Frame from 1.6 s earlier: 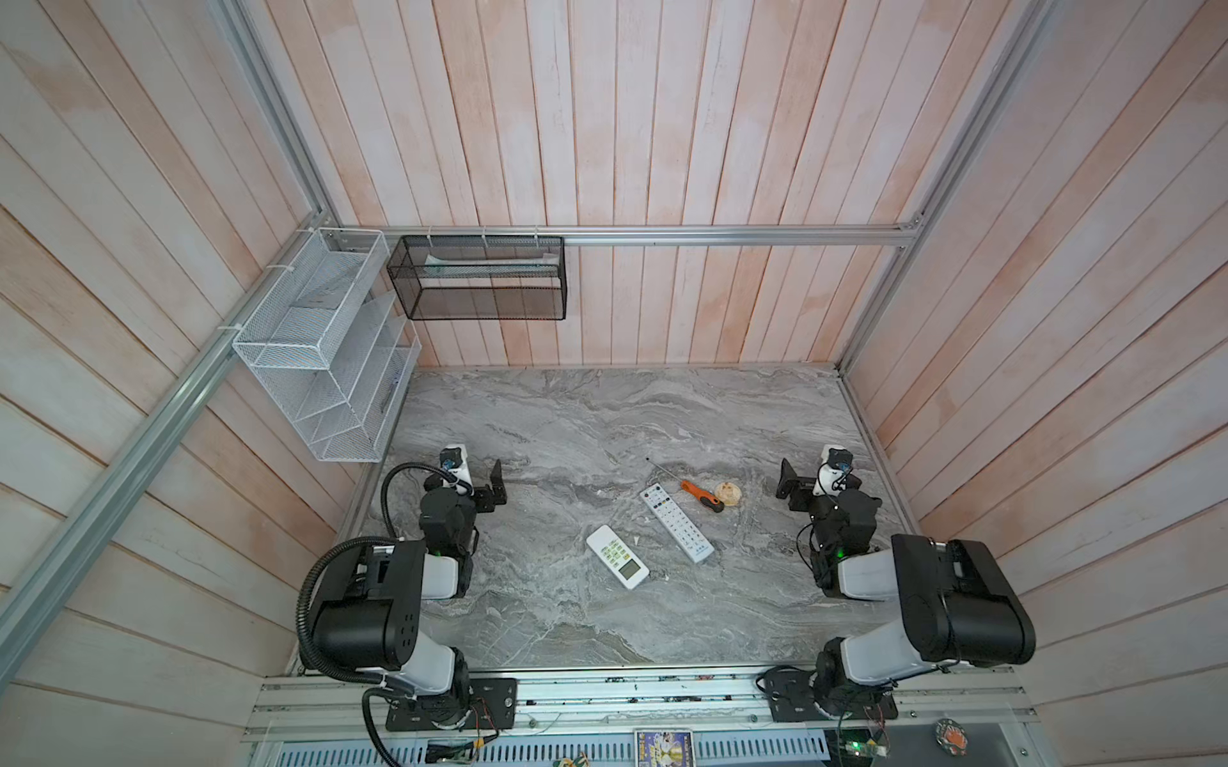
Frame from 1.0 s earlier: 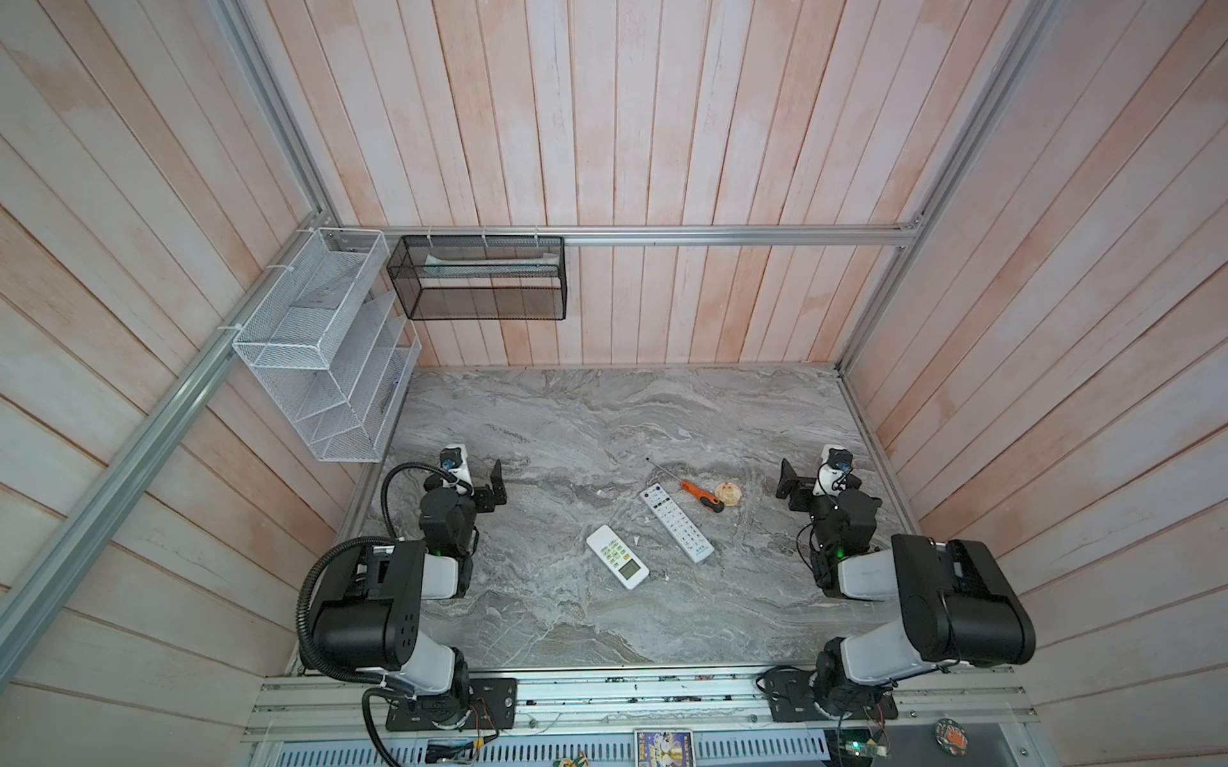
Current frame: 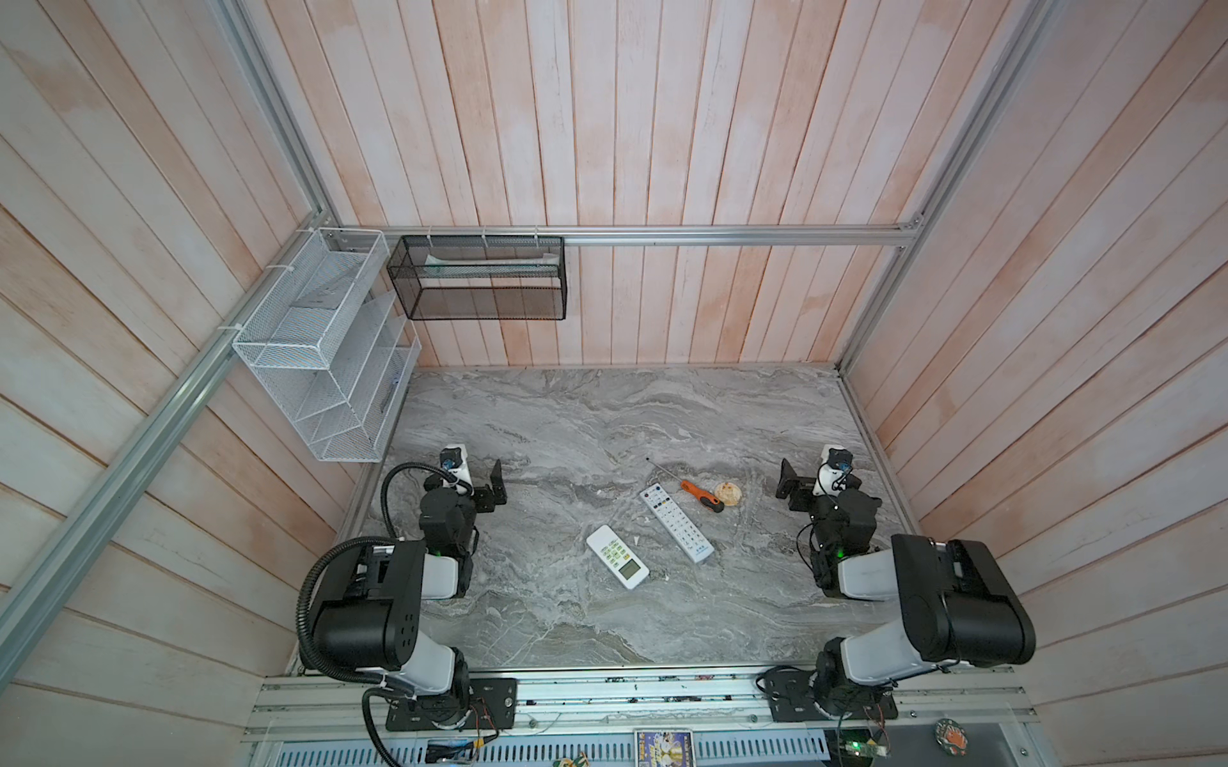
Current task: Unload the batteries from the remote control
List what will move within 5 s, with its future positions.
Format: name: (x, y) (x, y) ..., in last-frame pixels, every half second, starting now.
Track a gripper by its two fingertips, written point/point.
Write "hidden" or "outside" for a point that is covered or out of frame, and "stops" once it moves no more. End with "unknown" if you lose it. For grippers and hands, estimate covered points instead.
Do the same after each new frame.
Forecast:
robot's left gripper: (451, 464)/(497, 462) (432, 453)/(479, 441) (432, 453)/(471, 428) (517, 475)/(554, 461) (566, 508)/(600, 497) (568, 517)/(602, 506) (564, 526)/(598, 515) (554, 536)/(588, 523) (544, 546)/(575, 526) stops
robot's right gripper: (784, 461)/(830, 465) (807, 430)/(854, 440) (795, 406)/(834, 418) (719, 463)/(751, 468) (670, 484)/(702, 484) (635, 504)/(668, 495) (626, 522)/(660, 509) (598, 554)/(631, 533) (600, 565)/(632, 543) stops

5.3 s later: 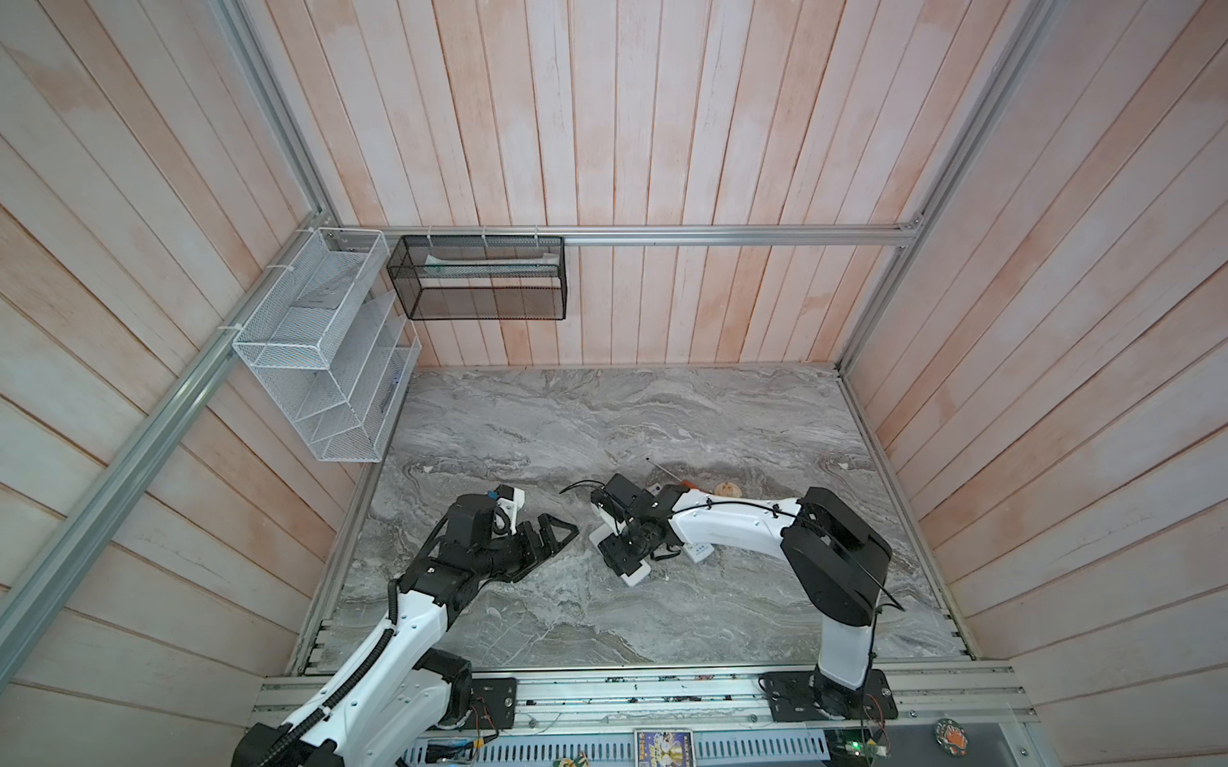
white remote control with display: (620, 556) (622, 546) (624, 497) (621, 478) (620, 472) (620, 470) (620, 475) (617, 512) (613, 563) stops
robot's left gripper: (548, 552)/(577, 531) (548, 551)/(577, 530) (574, 530)/(591, 518) (611, 504)/(614, 510) (632, 495)/(635, 504) (635, 488)/(639, 495) (634, 491)/(638, 496) (609, 501)/(629, 505) (591, 575)/(612, 591) stops
robot's right gripper: (607, 563)/(631, 545) (609, 551)/(628, 539) (616, 496)/(626, 495) (618, 473)/(618, 476) (618, 470)/(614, 474) (619, 469)/(615, 473) (619, 468)/(615, 471) (652, 440)/(668, 439) (664, 499)/(691, 498) (670, 514)/(698, 512) (671, 517)/(700, 514)

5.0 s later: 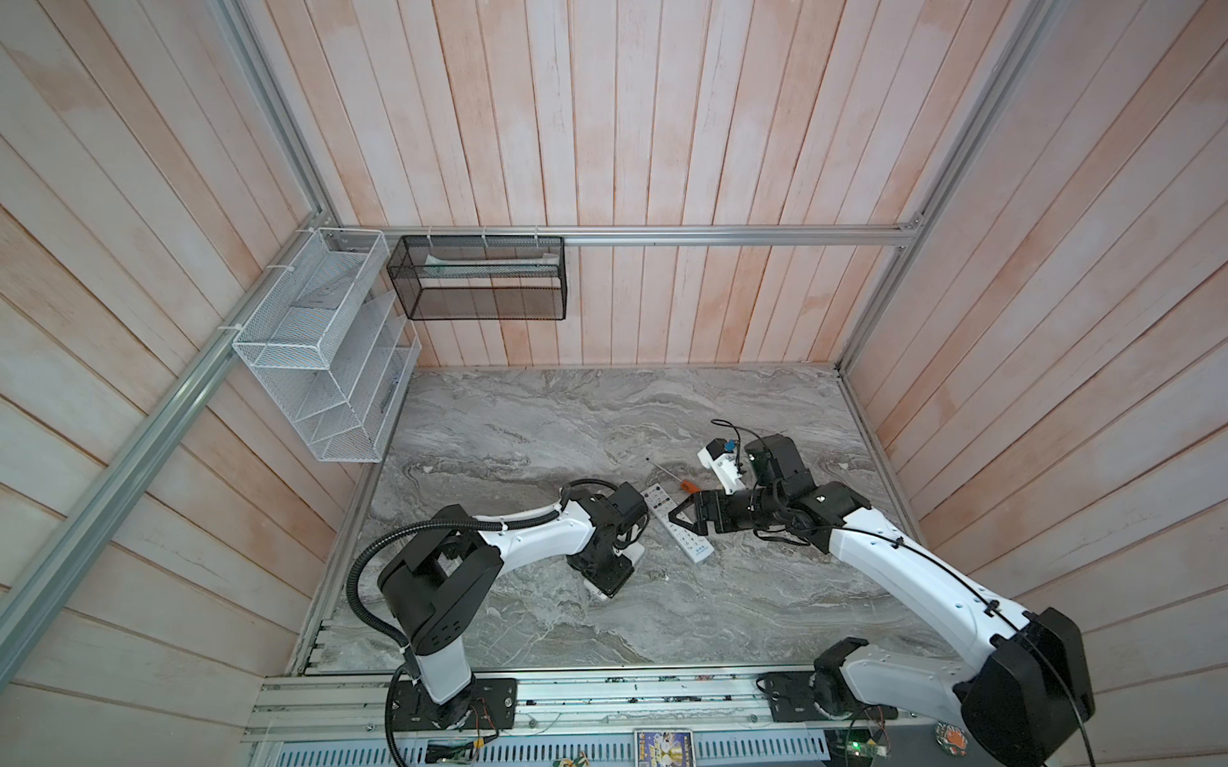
robot's right gripper: (671, 516)/(700, 514) (672, 516)/(701, 514) (660, 536)/(684, 533) (643, 539)/(663, 536) (636, 537)/(650, 535) (635, 534)/(643, 533) (633, 535)/(645, 534) (640, 532)/(646, 532) stops

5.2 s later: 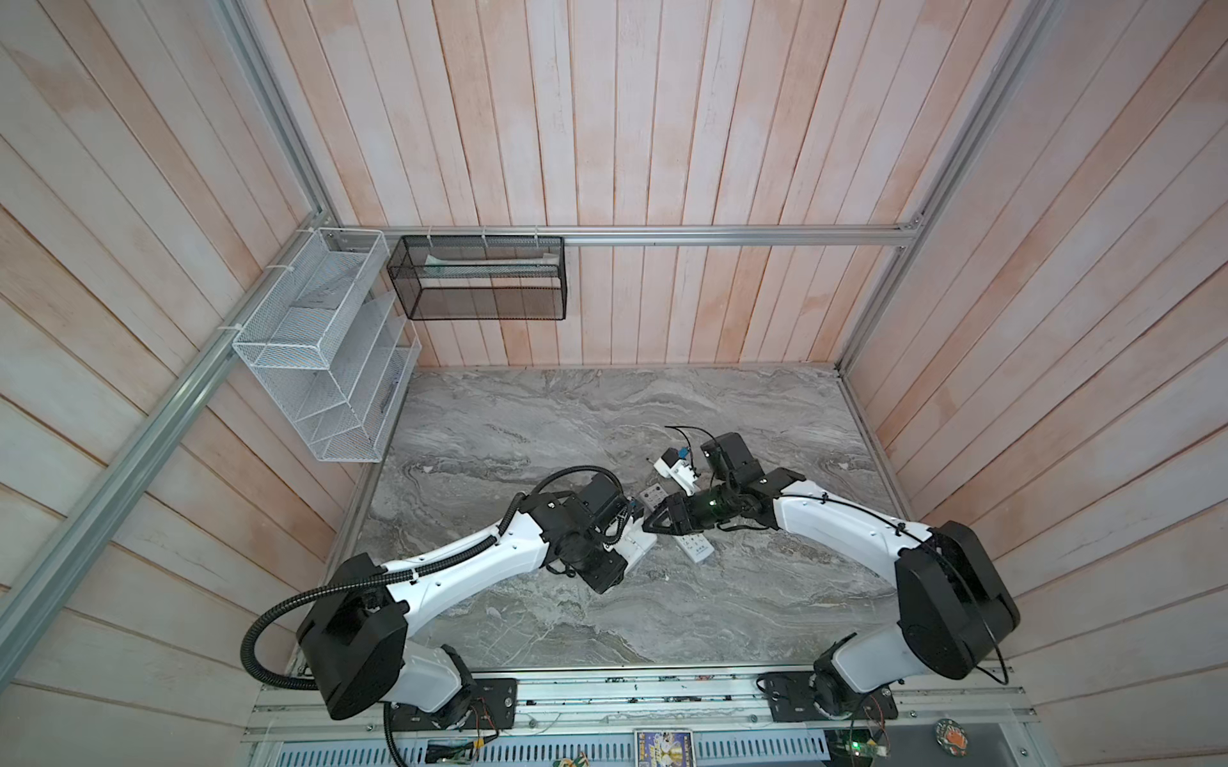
small white battery cover: (641, 537) (641, 537) (641, 537) (639, 539) (639, 539) (639, 541) (639, 541) (639, 541) (639, 541) (649, 512) (618, 479)
robot's right gripper: (643, 527)/(653, 527) (639, 533)/(652, 532) (640, 532)/(652, 531) (641, 530)/(650, 530) (640, 531)/(651, 530) (639, 538)/(649, 537) (638, 536)/(644, 536) (637, 539)/(643, 539) (637, 542)/(639, 541) (647, 516)/(647, 516) (618, 485)/(619, 486)

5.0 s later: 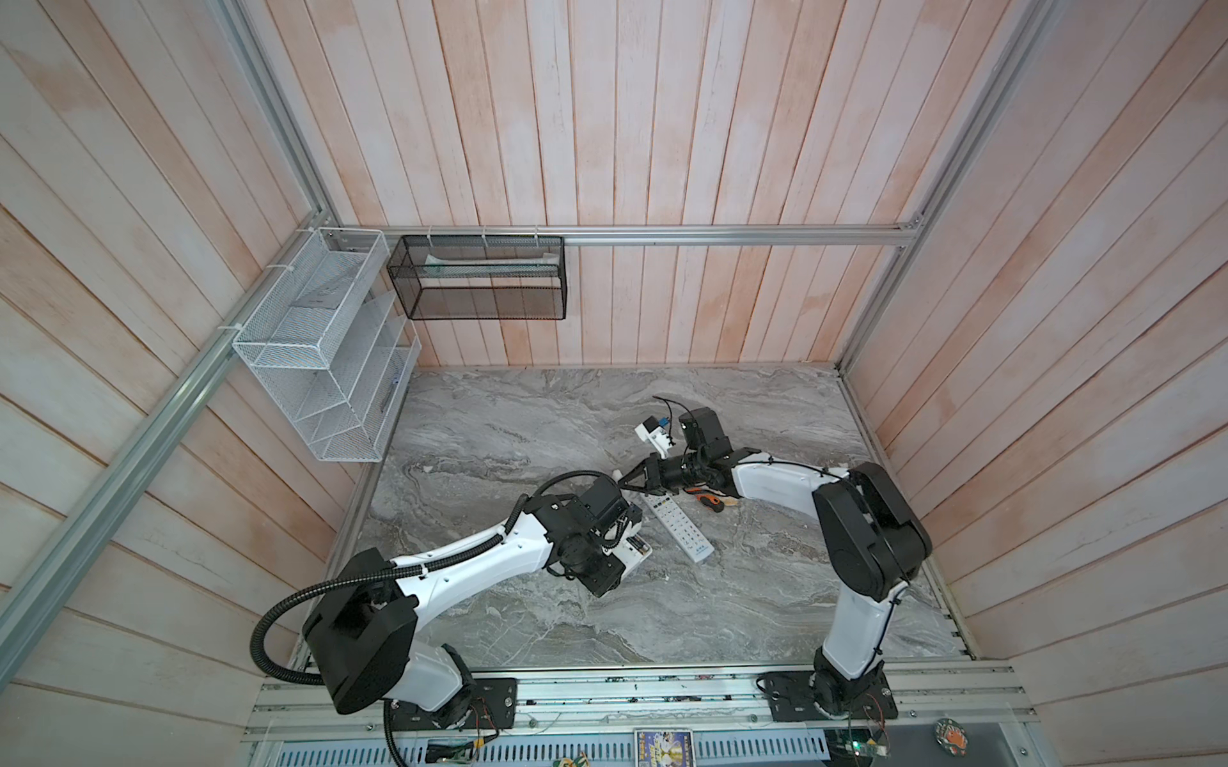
robot's right gripper: (618, 485)/(619, 486) (604, 490)/(605, 490) (602, 484)/(609, 486) (603, 481)/(619, 483) (628, 450)/(644, 452) (674, 501)/(688, 506) (655, 545)/(668, 549) (641, 539)/(653, 542) (669, 499)/(692, 498) (684, 488)/(708, 487) (687, 487)/(712, 483)

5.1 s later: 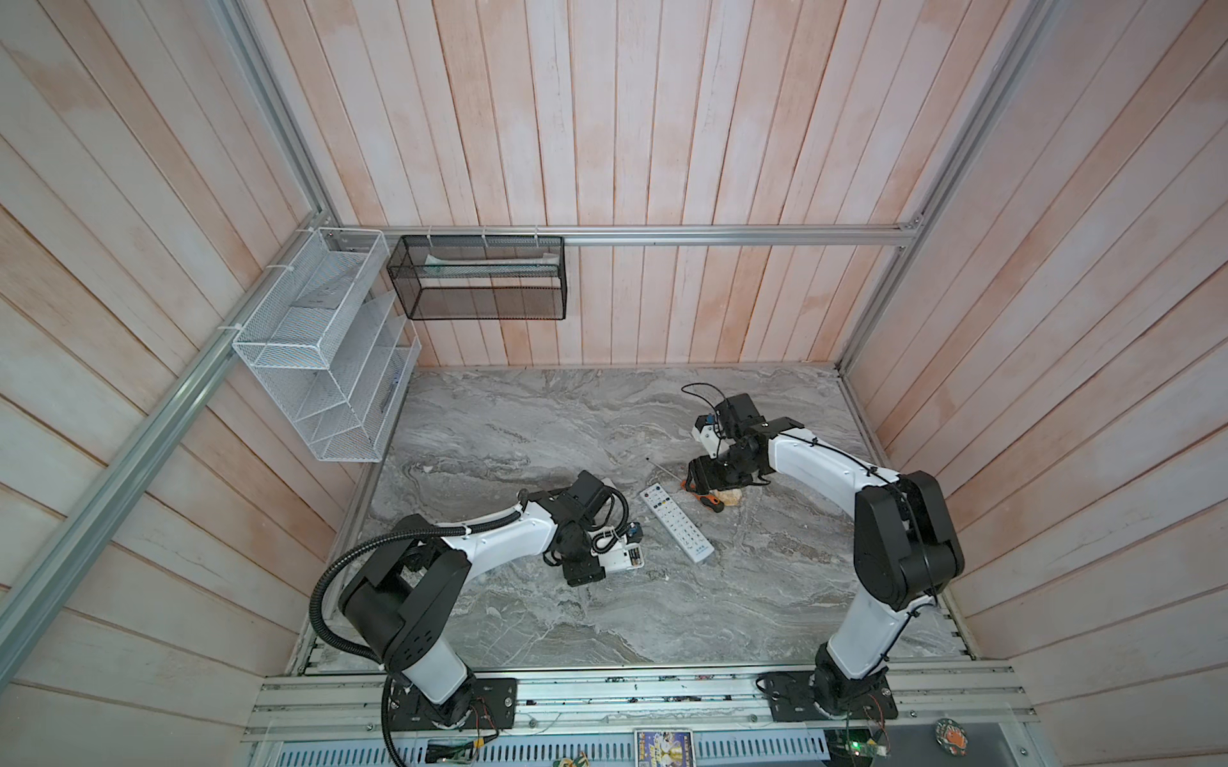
orange-handled screwdriver: (693, 489) (693, 489) (693, 491) (693, 493) (688, 497) (689, 500) (696, 500) (688, 491) (666, 483) (632, 487) (626, 495)
robot's left gripper: (592, 546)/(598, 579) (594, 515)/(608, 564) (591, 479)/(626, 516) (594, 497)/(628, 514) (596, 490)/(625, 491) (608, 491)/(634, 486) (606, 493)/(631, 488) (597, 493)/(620, 487) (590, 483)/(607, 472) (583, 469)/(595, 456) (589, 455)/(595, 446)
robot's right gripper: (687, 488)/(712, 483) (685, 492)/(710, 485) (685, 499)/(702, 493) (688, 497)/(697, 494) (688, 477)/(696, 474) (683, 487)/(696, 483) (696, 509)/(713, 504) (696, 509)/(706, 505) (662, 493)/(671, 486) (641, 506)/(650, 497) (635, 516)/(643, 507)

